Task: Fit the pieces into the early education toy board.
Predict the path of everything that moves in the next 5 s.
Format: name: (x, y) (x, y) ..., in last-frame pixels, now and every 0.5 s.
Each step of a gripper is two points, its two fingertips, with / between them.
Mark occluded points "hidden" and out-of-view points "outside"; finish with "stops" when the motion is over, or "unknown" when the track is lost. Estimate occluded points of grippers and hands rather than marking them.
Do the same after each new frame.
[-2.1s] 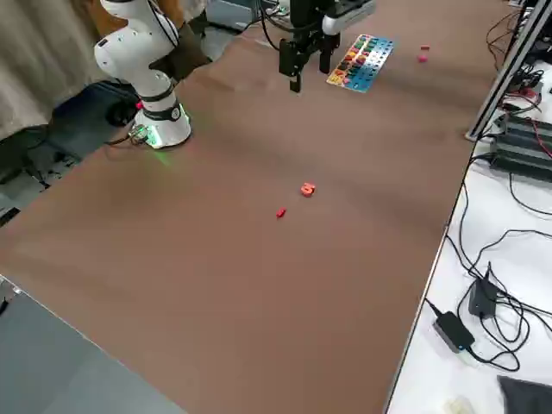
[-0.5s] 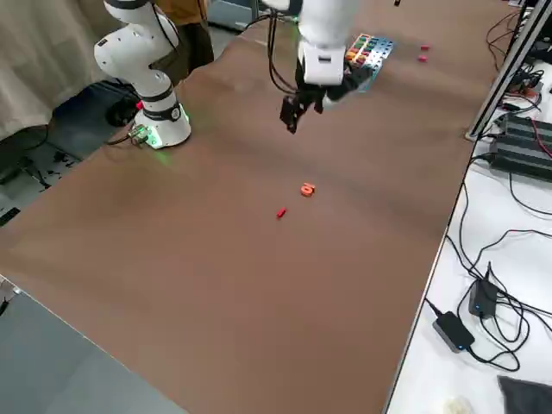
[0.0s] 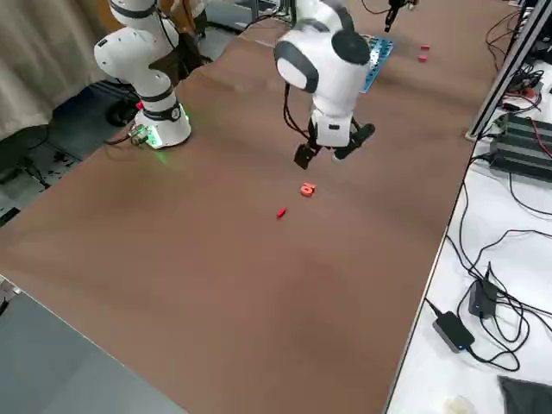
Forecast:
blue number puzzle board: (361, 63) (361, 63) (361, 63) (359, 63) (358, 65) (357, 67) (354, 71) (344, 87) (334, 103) (323, 116) (323, 116)
left gripper: (303, 168)/(320, 151) (305, 179)/(318, 164) (307, 189)/(316, 177) (306, 196)/(315, 184) (305, 197)/(314, 186) stops
right gripper: (386, 32)/(388, 29) (383, 35)/(385, 33) (380, 39)/(381, 36) (380, 39)/(381, 36) (379, 40)/(380, 38) (376, 42)/(378, 39) (373, 46)/(374, 43) (364, 60)/(366, 57) (355, 74)/(357, 72) (348, 83)/(349, 80) (375, 68)/(377, 65)

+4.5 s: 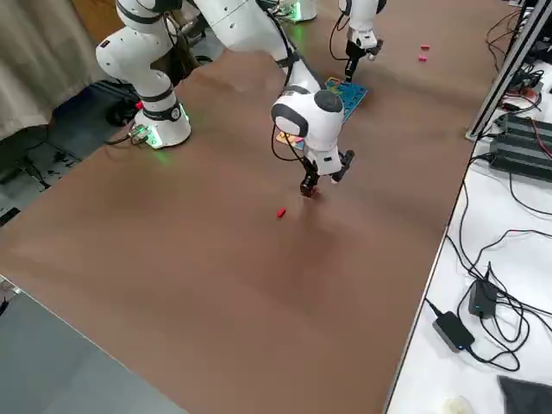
orange number 3 piece: (309, 190) (309, 190) (309, 190) (309, 188) (312, 182) (315, 172) (318, 151) (315, 145) (312, 138) (309, 133) (306, 132)
pink shape piece: (422, 59) (422, 59) (422, 59) (422, 59) (422, 59) (422, 59) (420, 58) (413, 56) (406, 54) (394, 53) (363, 62)
left gripper: (307, 196)/(312, 189) (306, 195)/(312, 189) (306, 195)/(312, 188) (306, 194)/(312, 187) (308, 188)/(314, 181) (312, 179)/(318, 171) (317, 156)/(322, 150) (314, 150)/(318, 143) (310, 143)/(315, 136) (307, 137)/(312, 130) (304, 136)/(309, 129)
right gripper: (348, 83)/(349, 80) (375, 68)/(377, 65) (403, 53)/(405, 49) (425, 42)/(427, 39) (423, 51)/(426, 47) (422, 59)/(424, 54) (419, 62)/(421, 56) (412, 59)/(414, 54) (405, 56)/(407, 52) (393, 56)/(395, 52) (363, 64)/(364, 60)

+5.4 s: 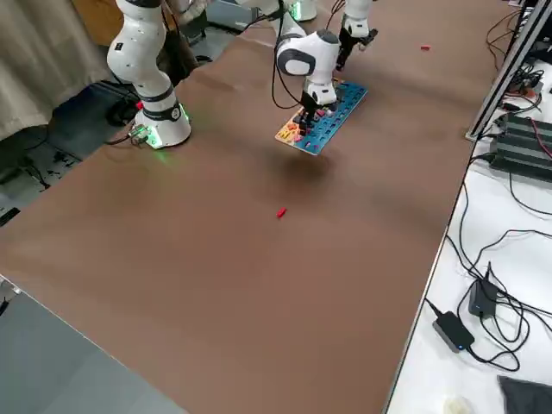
pink shape piece: (339, 68) (337, 72) (335, 76) (335, 78) stops
left gripper: (302, 135)/(306, 129) (302, 135)/(306, 129) (302, 135)/(306, 129) (301, 148)/(301, 141) (299, 165)/(295, 156) (295, 185)/(287, 176) (284, 216)/(273, 208) (282, 219)/(272, 211) stops
right gripper: (338, 71)/(340, 66) (336, 75)/(338, 70) (333, 79)/(336, 74) stops

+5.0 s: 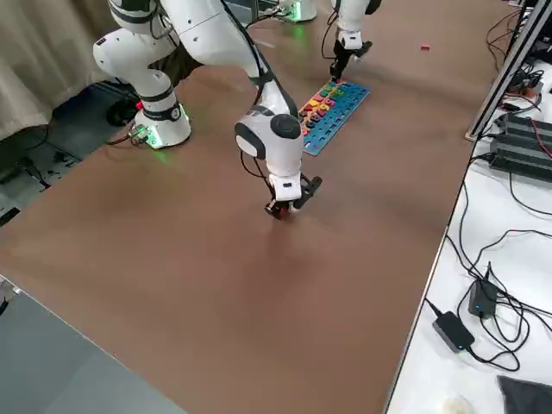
red minus sign piece: (282, 212) (282, 212) (282, 212) (282, 212) (282, 212) (282, 211) (284, 205) (295, 181) (307, 157) (311, 148) (312, 143)
left gripper: (282, 216)/(276, 213) (282, 216)/(276, 213) (282, 216)/(276, 213) (282, 216)/(276, 213) (282, 216)/(276, 213) (282, 215)/(276, 211) (284, 209)/(278, 206) (296, 185)/(291, 182) (307, 161)/(303, 158) (311, 152)/(307, 149) (313, 146)/(309, 143)
right gripper: (336, 82)/(337, 78) (365, 68)/(366, 64) (394, 55)/(396, 51) (420, 43)/(421, 38) (428, 39)/(430, 35) (426, 45)/(427, 40) (424, 49)/(425, 44) (424, 49)/(426, 45) (424, 49)/(426, 46) (425, 49)/(427, 45) (415, 53)/(417, 49)

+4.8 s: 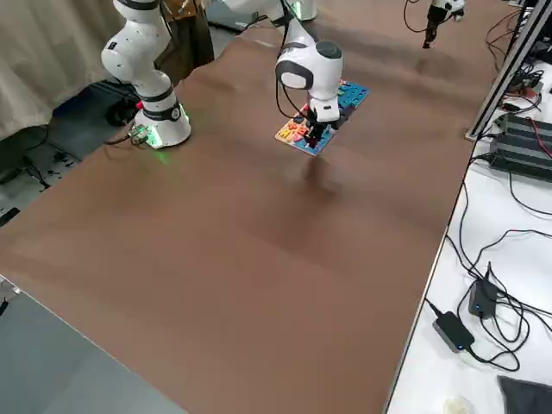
pinkish-red bar piece: (427, 46) (399, 58) (379, 67) (368, 72) (357, 77) (349, 81) (348, 82) (346, 83) hidden hidden hidden
left gripper: (314, 147)/(310, 143) (311, 145)/(307, 142) (309, 144)/(305, 142) (309, 145)/(305, 142) (308, 145)/(304, 142) (308, 146)/(303, 142) (307, 147)/(302, 142) (306, 148)/(301, 142) (311, 137)/(305, 131) (313, 117)/(316, 107) (309, 94)/(327, 79)
right gripper: (426, 48)/(428, 44) (398, 60)/(400, 56) (377, 69)/(379, 66) (366, 74)/(368, 71) (356, 79)/(357, 76) (348, 82)/(350, 79) stops

